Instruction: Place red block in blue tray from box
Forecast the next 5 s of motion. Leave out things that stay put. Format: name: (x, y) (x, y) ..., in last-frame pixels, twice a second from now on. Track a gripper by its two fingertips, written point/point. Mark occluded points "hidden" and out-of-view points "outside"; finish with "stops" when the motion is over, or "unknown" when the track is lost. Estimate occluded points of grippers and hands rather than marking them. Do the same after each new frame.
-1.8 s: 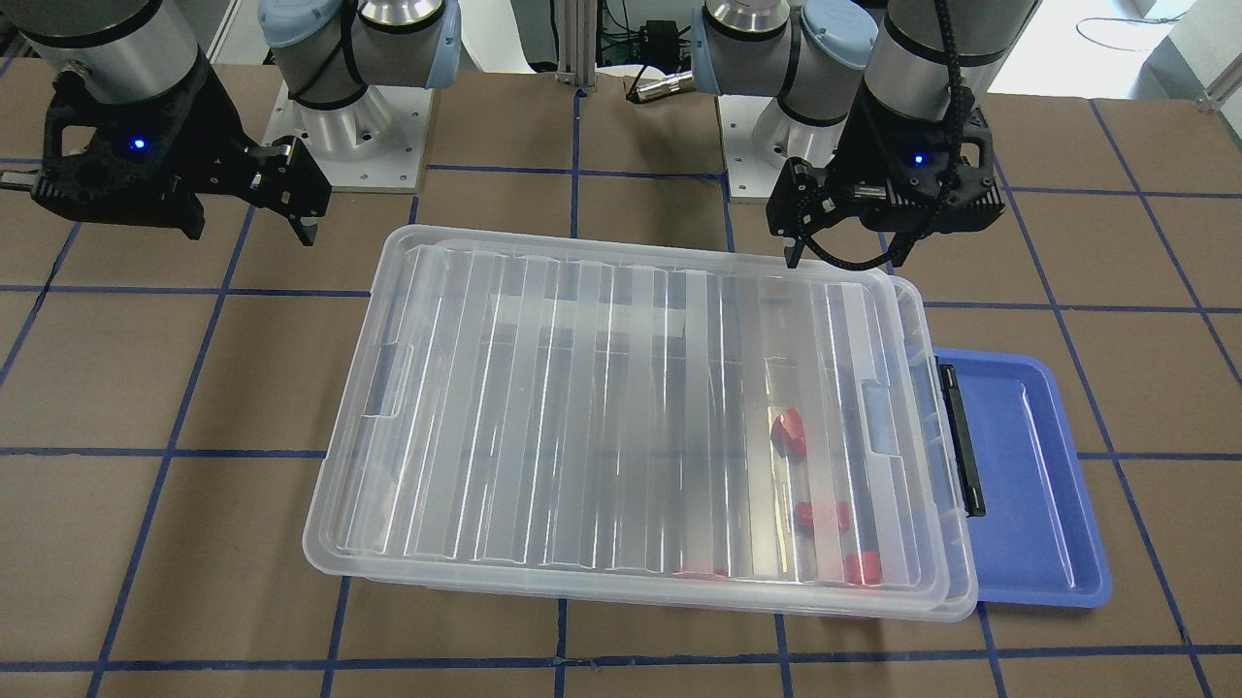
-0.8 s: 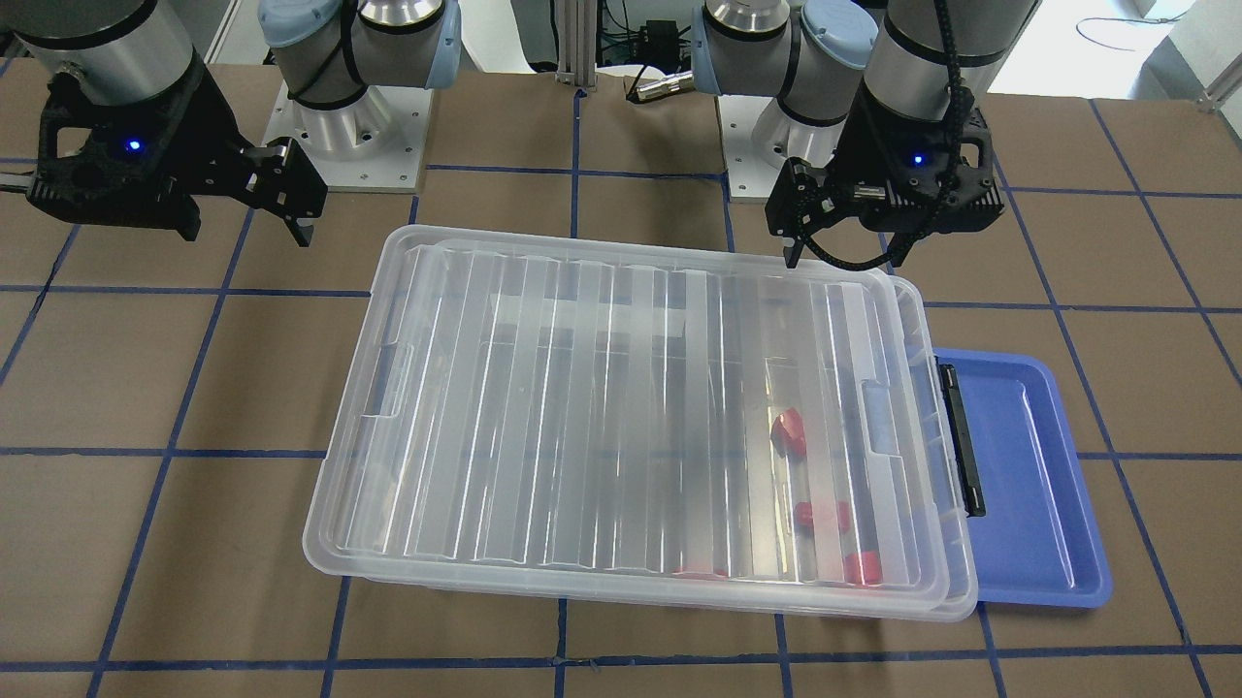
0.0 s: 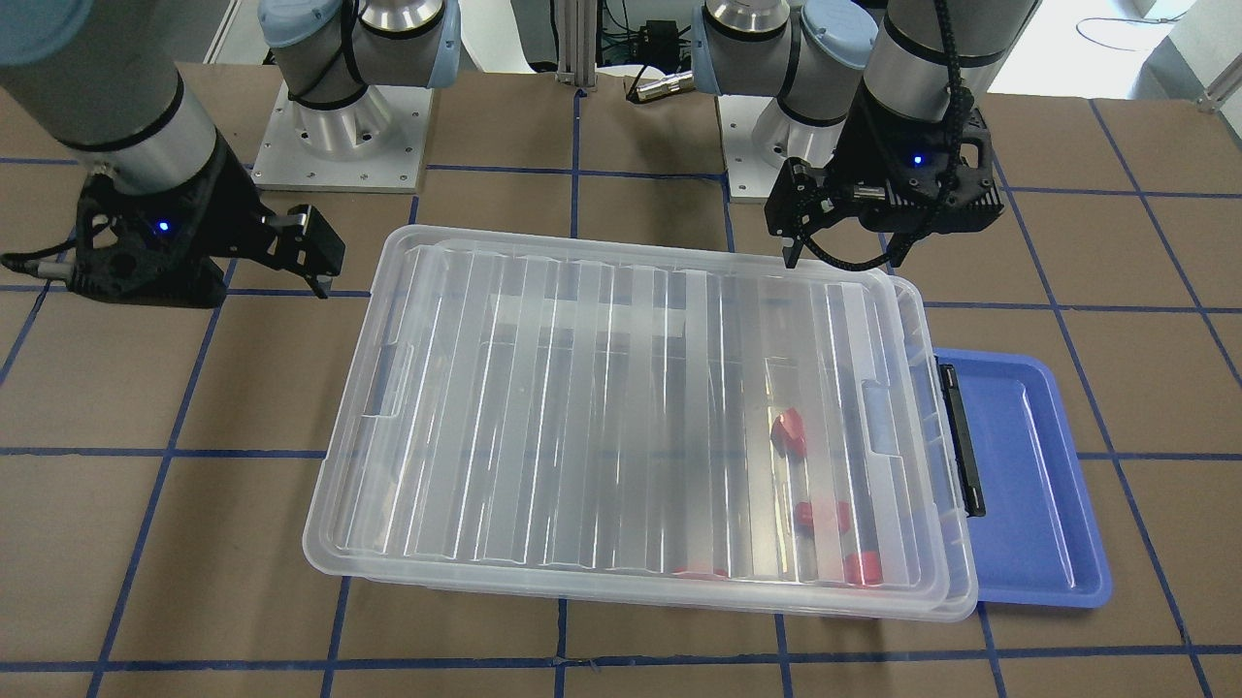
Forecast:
clear plastic box lid: (642, 415) (642, 415) (637, 414) (622, 413) (608, 412) (575, 409) (530, 405) (494, 403) (472, 401) (450, 400) (444, 399)
robot's left gripper: (886, 261)/(791, 262) (885, 262)/(791, 263) (885, 263)/(791, 264) (885, 263)/(790, 264) (885, 263)/(790, 264) (887, 263)/(793, 264) (886, 263)/(792, 265) (885, 264)/(791, 265) (877, 274)/(785, 276) (877, 311)/(788, 313) (868, 368)/(784, 372)
robot's right gripper: (327, 305)/(229, 300) (352, 355)/(261, 352) (365, 368)/(279, 365) (367, 377)/(282, 375) (350, 385)/(263, 387) (310, 389)/(221, 392) (262, 391)/(172, 397) (225, 389)/(133, 398) (192, 386)/(100, 397) (178, 387)/(83, 400) (171, 387)/(75, 401)

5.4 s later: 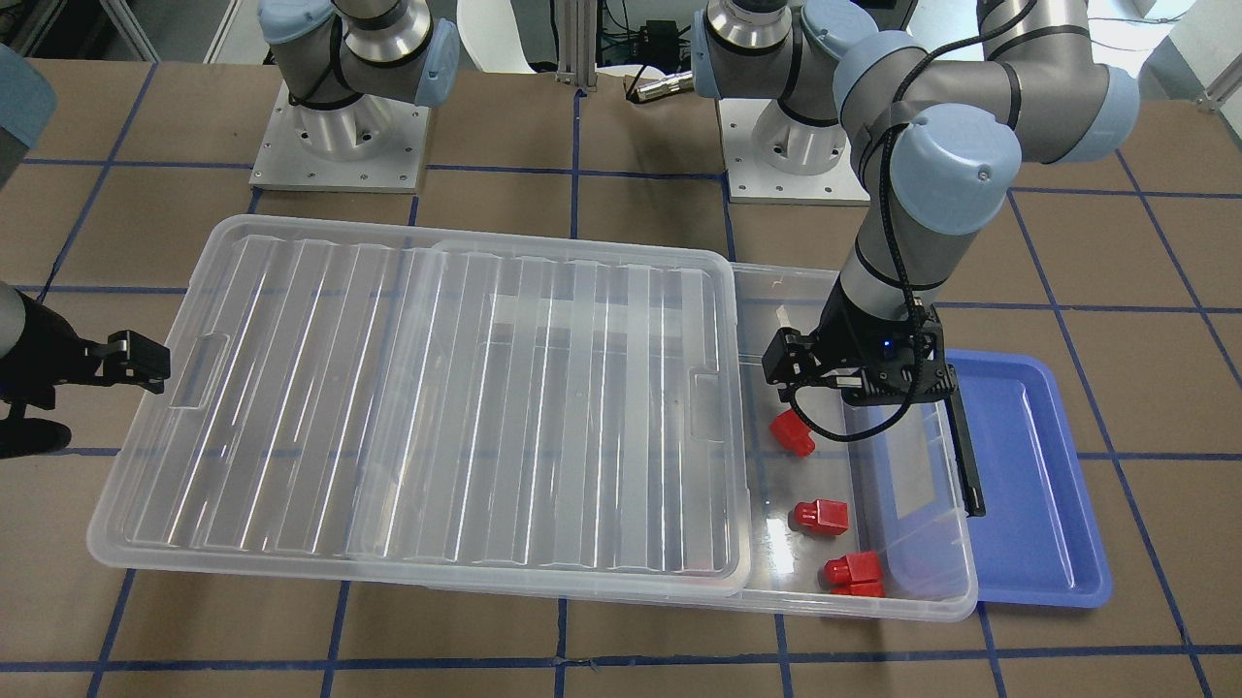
red block: (790, 432) (790, 432) (790, 432) (792, 434) (793, 436) (811, 423) (840, 400) (876, 382) (967, 401) (1036, 426) (1016, 470)
robot's left gripper: (863, 390)/(784, 395) (853, 395)/(782, 407) (833, 401)/(768, 418) (820, 409)/(759, 427) (813, 416)/(760, 432) (801, 426)/(778, 432) (825, 402)/(799, 409) (896, 361)/(866, 367) (1015, 370)/(984, 370) (1043, 427)/(1014, 423) (1022, 461)/(997, 457)
robot's right gripper: (154, 381)/(52, 394) (112, 332)/outside (105, 320)/outside (101, 318)/outside (104, 321)/outside (102, 322)/outside (105, 321)/outside (110, 320)/outside (115, 318)/outside (122, 323)/(8, 327) (130, 348)/(25, 350)

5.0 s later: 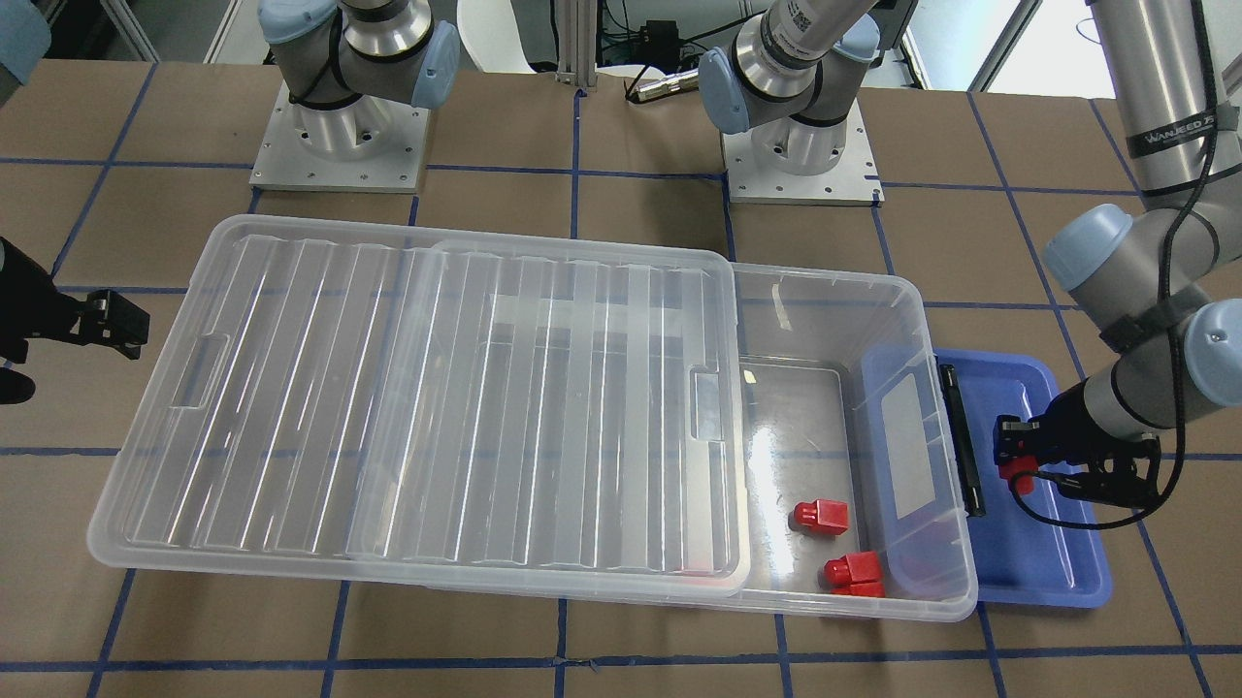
clear plastic box lid: (441, 399) (441, 399) (452, 401) (464, 402) (484, 404) (515, 405) (567, 409) (600, 412) (621, 414) (639, 415) (639, 415)
robot's left gripper: (1024, 459)/(998, 455) (1012, 471)/(988, 467) (1043, 462)/(983, 456) (1077, 410)/(1000, 401) (1044, 339)/(955, 335) (923, 287)/(830, 286) (881, 276)/(787, 277) (880, 286)/(786, 286) (880, 286)/(786, 287) (891, 275)/(797, 274) (891, 272)/(796, 271)
robot's right gripper: (132, 347)/(27, 350) (126, 345)/(30, 342) (151, 345)/(59, 343) (174, 351)/(85, 352) (205, 363)/(115, 364) (251, 369)/(162, 368) (288, 372)/(200, 368) (320, 376)/(234, 370) (337, 375)/(252, 369) (340, 375)/(254, 369) (310, 372)/(214, 365)

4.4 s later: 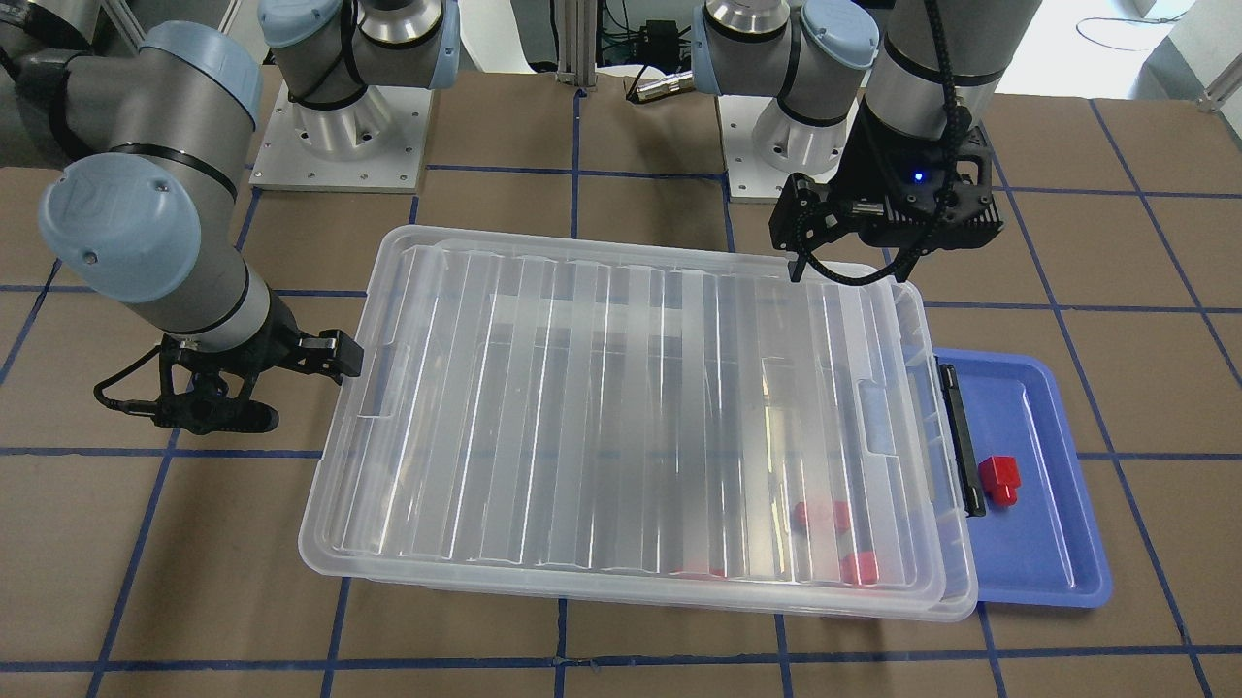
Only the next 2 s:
robot's right gripper: (340, 375)/(254, 369) (319, 377)/(226, 370) (283, 332)/(177, 323) (299, 284)/(193, 277) (311, 278)/(207, 273)

